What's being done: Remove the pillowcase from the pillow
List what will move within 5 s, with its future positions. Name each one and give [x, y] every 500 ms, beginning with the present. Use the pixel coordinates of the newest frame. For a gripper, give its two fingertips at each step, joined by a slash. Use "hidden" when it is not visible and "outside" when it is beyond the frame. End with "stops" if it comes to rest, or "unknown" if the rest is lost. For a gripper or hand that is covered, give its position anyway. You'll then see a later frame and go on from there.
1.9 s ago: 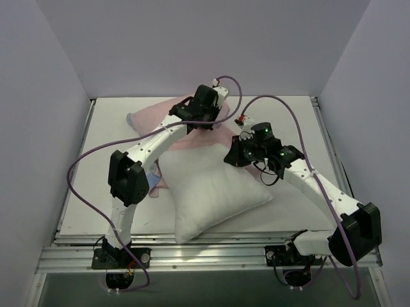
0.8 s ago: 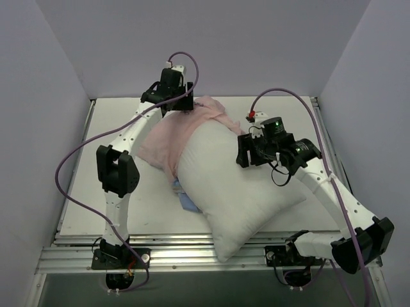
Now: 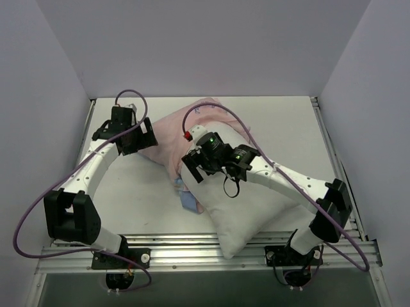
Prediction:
white pillow: [224, 175] [223, 175] [233, 176] [238, 181] [239, 188] [236, 191] [235, 191] [238, 191] stops
pink and blue pillowcase: [183, 139] [188, 139] [198, 139] [198, 140] [195, 144] [190, 146] [187, 145] [185, 148] stops
robot's left gripper: [138, 149]/[157, 143] [146, 160]/[164, 153] [169, 156]/[184, 154] [179, 155]/[179, 155] [158, 145]/[158, 145] [139, 144]/[156, 134] [147, 134]/[158, 121] [142, 135]/[155, 125] [134, 144]/[146, 131] [147, 149]/[157, 134] [150, 146]/[150, 146]
robot's right gripper: [195, 172]/[215, 156] [205, 167]/[206, 166] [216, 160]/[218, 159] [217, 161]/[218, 160] [226, 163]/[228, 162] [228, 172]/[230, 170] stops

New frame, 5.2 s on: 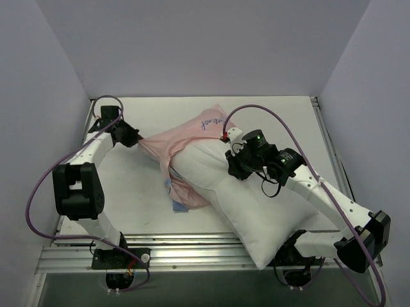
white pillow: [239, 190] [244, 175] [223, 159] [165, 150] [176, 158] [208, 177] [209, 187] [209, 187] [212, 189] [214, 191] [216, 191]
pink and blue pillowcase: [185, 148] [178, 144] [159, 130] [124, 131] [129, 136] [159, 137] [172, 137] [169, 135] [172, 137] [175, 138] [175, 139]
robot's left gripper: [142, 138]/[142, 138] [115, 105]/[115, 105] [86, 81]/[86, 81] [108, 110]/[115, 106] [132, 120]/[153, 115] [176, 144]/[195, 144] [156, 126]/[176, 122] [143, 105]/[164, 102] [166, 102]/[186, 110] [185, 119]/[198, 130] [191, 123]/[191, 123]
robot's right gripper: [229, 172]/[231, 171] [264, 152]/[266, 151] [301, 139]/[303, 139] [259, 148]/[264, 147] [213, 152]/[230, 143] [212, 148]/[231, 137] [204, 153]/[224, 144] [208, 162]/[209, 161] [211, 163]/[212, 162] [212, 165]/[213, 163] [213, 165]/[215, 164]

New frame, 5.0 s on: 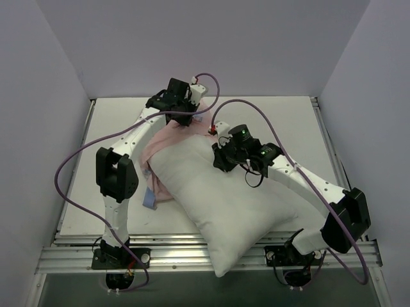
white pillow: [217, 191] [227, 176] [241, 165] [242, 169] [241, 171] [237, 174] [236, 176] [244, 181] [238, 175] [226, 164] [222, 191]
pink and blue pillowcase: [176, 139] [170, 140] [172, 146] [172, 150] [182, 139] [186, 133] [186, 132] [179, 133] [175, 125] [171, 113] [169, 123]
robot's left gripper: [190, 121]/[190, 121] [158, 96]/[158, 96] [161, 117]/[161, 117] [147, 128]/[163, 121] [149, 153]/[164, 145] [158, 152]/[169, 147] [164, 147]/[164, 147] [137, 153]/[137, 153] [127, 135]/[127, 135] [120, 116]/[120, 116] [131, 114]/[131, 114]
robot's right gripper: [214, 165]/[215, 164] [231, 159]/[233, 158] [245, 144]/[247, 143] [242, 147]/[244, 146] [237, 146]/[239, 145] [235, 150]/[237, 149] [236, 151]/[238, 150] [247, 146]/[249, 145] [251, 130]/[253, 129] [232, 128]/[233, 126] [218, 176]/[218, 174]

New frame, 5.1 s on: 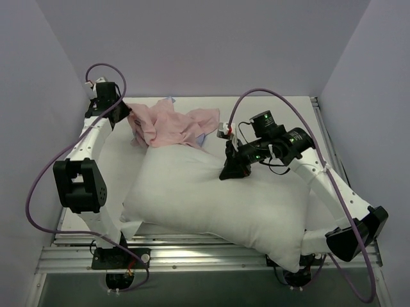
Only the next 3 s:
white pillow: [221, 200] [222, 185] [259, 154] [274, 144] [265, 151] stops
pink and blue pillowcase: [169, 126] [151, 124] [145, 126] [138, 131] [137, 139] stops
robot's left gripper: [126, 111]/[126, 111] [105, 105]/[105, 105] [107, 105]/[107, 105] [118, 78]/[118, 78] [143, 160]/[152, 152] [107, 136]/[130, 129] [58, 146]/[87, 134]
robot's right gripper: [219, 178]/[220, 176] [235, 170]/[235, 168] [258, 123]/[260, 123] [290, 100]/[291, 100] [274, 124]/[283, 127] [296, 91]/[324, 98] [309, 94]/[346, 99]

